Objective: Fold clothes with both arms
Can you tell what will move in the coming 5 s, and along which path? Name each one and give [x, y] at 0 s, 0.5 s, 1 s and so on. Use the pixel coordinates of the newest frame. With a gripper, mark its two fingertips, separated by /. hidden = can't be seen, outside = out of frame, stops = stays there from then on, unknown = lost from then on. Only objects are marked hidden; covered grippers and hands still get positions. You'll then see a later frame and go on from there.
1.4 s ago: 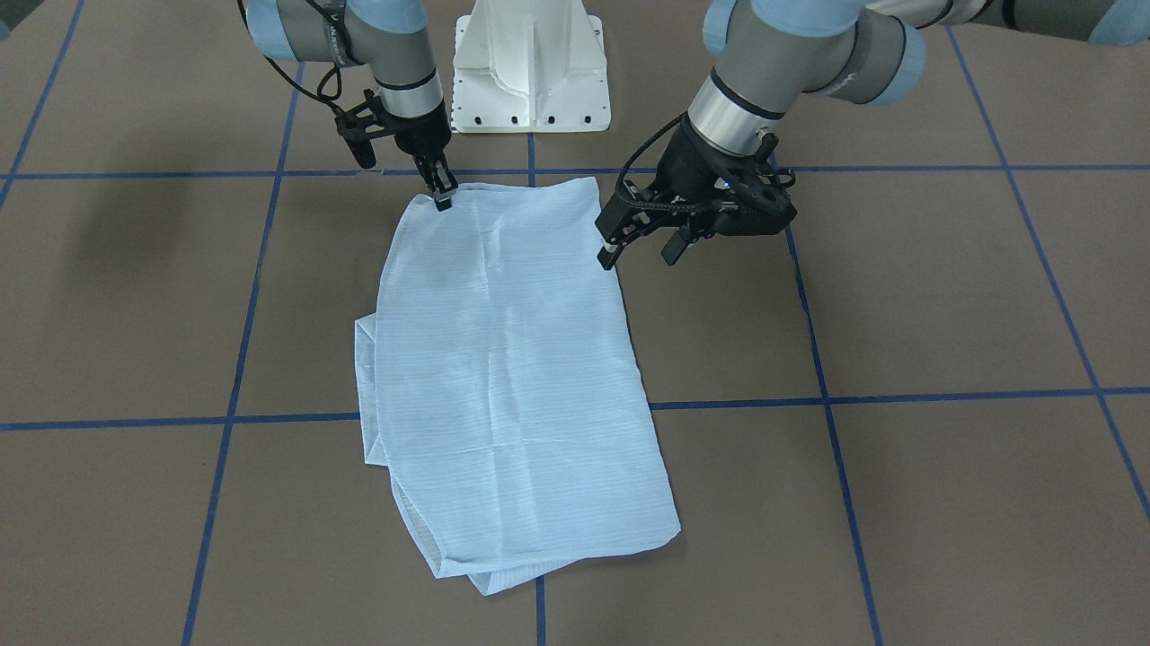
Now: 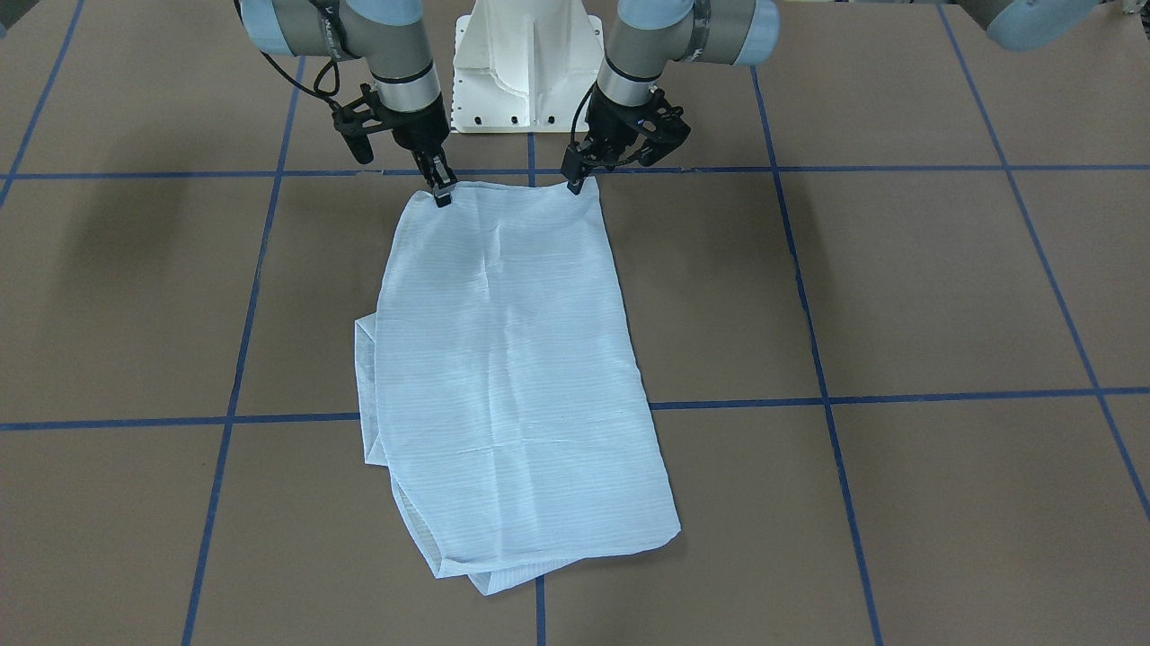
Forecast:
robot's left gripper: [605, 172]/[573, 192] [596, 179]/[576, 192] [580, 175]/[580, 175] [574, 125]/[574, 126] [595, 133]/[595, 133] [631, 287]/[631, 287] [657, 414]/[657, 414] [714, 477]/[693, 489] [788, 469]/[731, 485] [979, 448]/[905, 436] outside
robot's right gripper: [445, 205]/[444, 204] [446, 204]/[446, 203] [446, 203]/[445, 203] [438, 161]/[438, 161] [421, 162]/[420, 162] [435, 301]/[434, 300] [474, 425]/[473, 424] [447, 502]/[425, 476] [343, 527]/[293, 485] [115, 501]/[51, 478] outside

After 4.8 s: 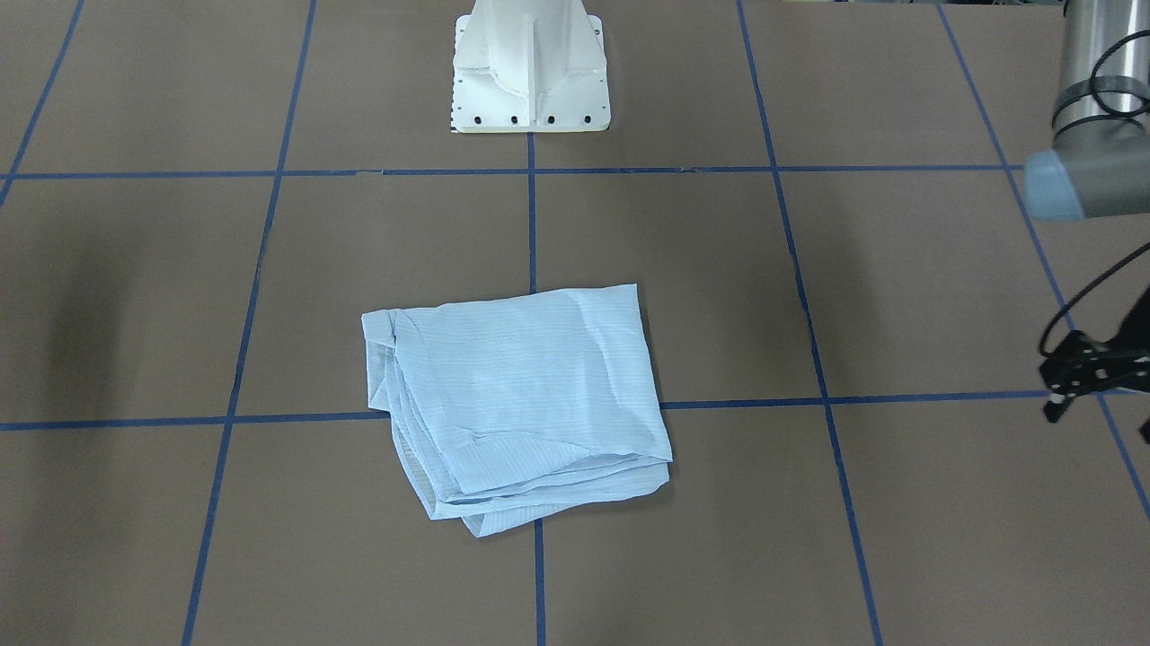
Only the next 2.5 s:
robot's left gripper: [1138, 439]/[1049, 419] outside outside outside stops

